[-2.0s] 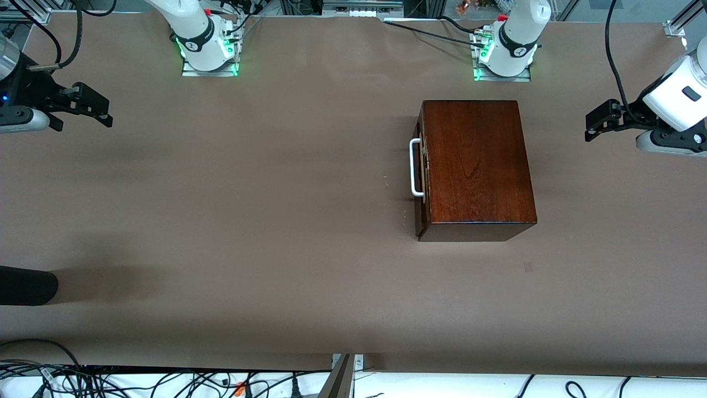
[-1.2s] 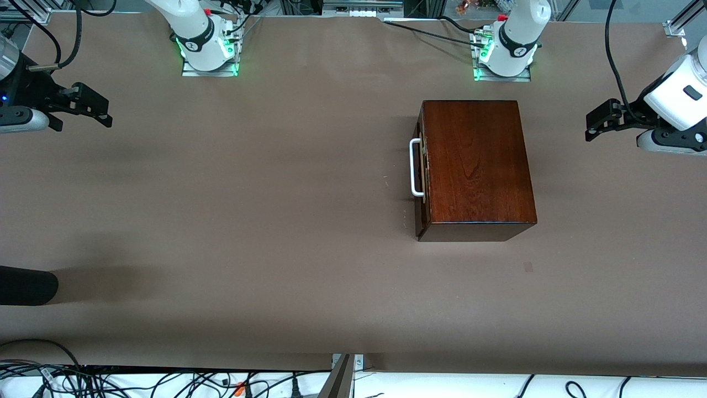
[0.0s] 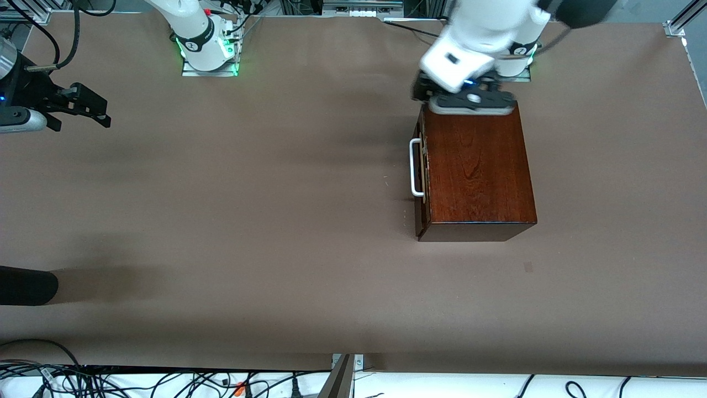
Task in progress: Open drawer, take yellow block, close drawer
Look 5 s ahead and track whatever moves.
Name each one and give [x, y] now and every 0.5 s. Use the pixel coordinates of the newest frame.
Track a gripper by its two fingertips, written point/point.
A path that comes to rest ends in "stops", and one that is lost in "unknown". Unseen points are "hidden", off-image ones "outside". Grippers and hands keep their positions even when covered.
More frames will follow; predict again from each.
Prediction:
wooden drawer with white handle: [466, 168] [466, 168] [466, 168] [466, 168] [466, 168] [466, 168] [466, 168] [466, 168] [461, 168] [456, 168] [448, 168]
robot's left gripper: [424, 107]/[467, 107] [383, 107]/[422, 106] [383, 132]/[419, 132] [382, 153]/[415, 152] [384, 161]/[415, 160] [387, 165]/[418, 164] [387, 170]/[416, 168] [384, 169]/[414, 167] [382, 170]/[412, 167] [376, 170]/[406, 167] [364, 169]/[394, 167]

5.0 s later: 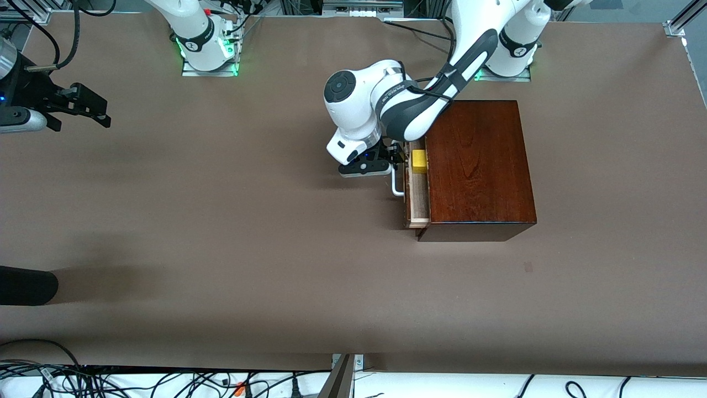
wooden drawer with white handle: [449, 168] [440, 168] [432, 168] [423, 168] [416, 168] stops
yellow block: [420, 161] [412, 161] [404, 161] [396, 161] [388, 161] stops
robot's left gripper: [364, 169]/[394, 167] [357, 168]/[387, 166] [347, 166]/[377, 164] [339, 166]/[369, 163] [330, 166]/[361, 163] [324, 165]/[356, 161] [357, 151]/[395, 147] [458, 153]/[500, 149] [522, 160]/[564, 156] [574, 142]/[619, 142] [583, 140]/[627, 141]
robot's right gripper: [62, 127]/[107, 124] [62, 127]/[107, 124] [62, 127]/[107, 124] [62, 127]/[107, 124] [62, 127]/[107, 124] [62, 127]/[107, 124] [61, 131]/[106, 128] [84, 145]/[128, 140] [178, 155]/[217, 140] [289, 141]/[315, 114] [370, 166]/[383, 139]

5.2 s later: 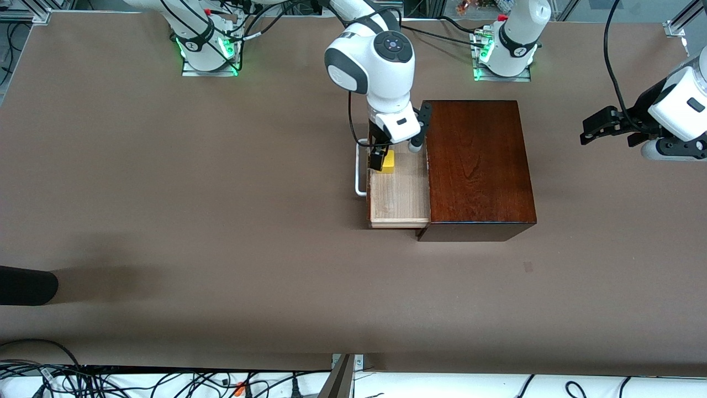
yellow block: [384, 161] [384, 161] [384, 162] [384, 164] [380, 153] [279, 172] [177, 204] [167, 211] [179, 212] [191, 214] [201, 216]
robot's left gripper: [583, 140]/[627, 141] [582, 140]/[626, 141] [581, 140]/[625, 141] [581, 140]/[625, 141] [581, 140]/[625, 141] [575, 138]/[619, 141] [509, 121]/[554, 133] [425, 110]/[461, 133] [364, 106]/[386, 136] [354, 114]/[359, 144] [355, 129]/[352, 160]
robot's right gripper: [378, 169]/[388, 143] [380, 172]/[385, 146] [381, 173]/[385, 150] [382, 172]/[384, 156] [375, 160]/[380, 142] [271, 175]/[283, 154] [145, 209]/[163, 192] [152, 215]/[172, 205] [172, 218]/[191, 213] [185, 216]/[203, 214] [189, 215]/[207, 214]

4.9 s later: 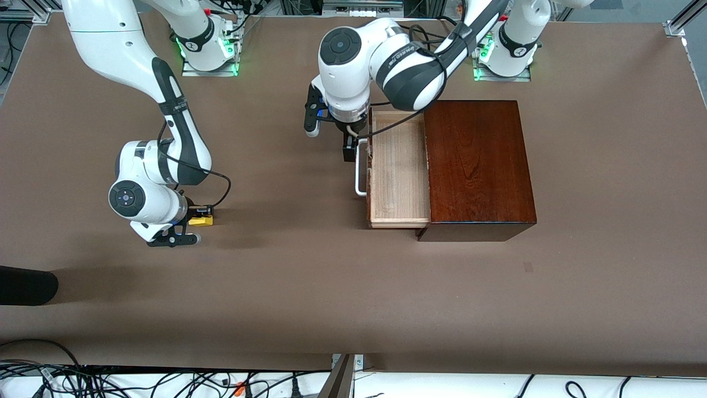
wooden drawer with white handle: [412, 168] [412, 168] [412, 168] [413, 168] [423, 168] [441, 168] [456, 168] [465, 168] stops
robot's left gripper: [355, 127]/[353, 158] [355, 142]/[352, 171] [359, 144]/[356, 172] [366, 144]/[363, 173] [377, 145]/[375, 174] [393, 147]/[393, 177] [408, 153]/[410, 183] [419, 154]/[423, 184] [410, 155]/[418, 184] [374, 144]/[400, 164] [408, 137]/[449, 151]
robot's right gripper: [189, 215]/[207, 214] [177, 220]/[208, 219] [145, 230]/[180, 229] [106, 185]/[147, 183] [79, 146]/[122, 142] [73, 135]/[118, 130] [67, 132]/[113, 128] [51, 133]/[101, 130] [60, 134]/[107, 131] [63, 135]/[110, 132] [64, 141]/[111, 138]

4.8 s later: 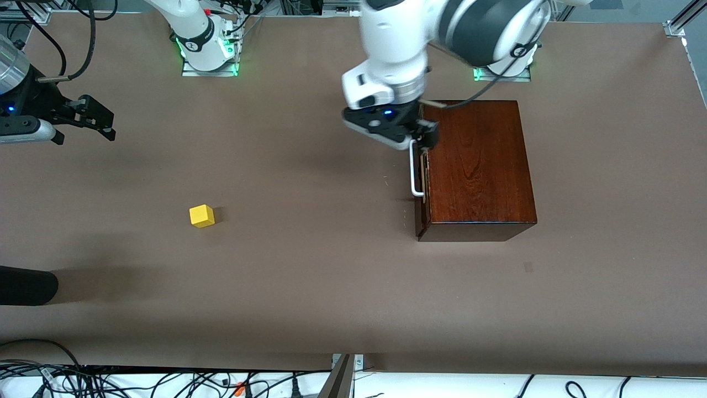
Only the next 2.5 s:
robot's left gripper: [384, 136]/[420, 152] [458, 144]/[504, 147] [529, 141]/[577, 140] [578, 141]/[625, 144] [585, 133]/[631, 136] [588, 131]/[635, 135]

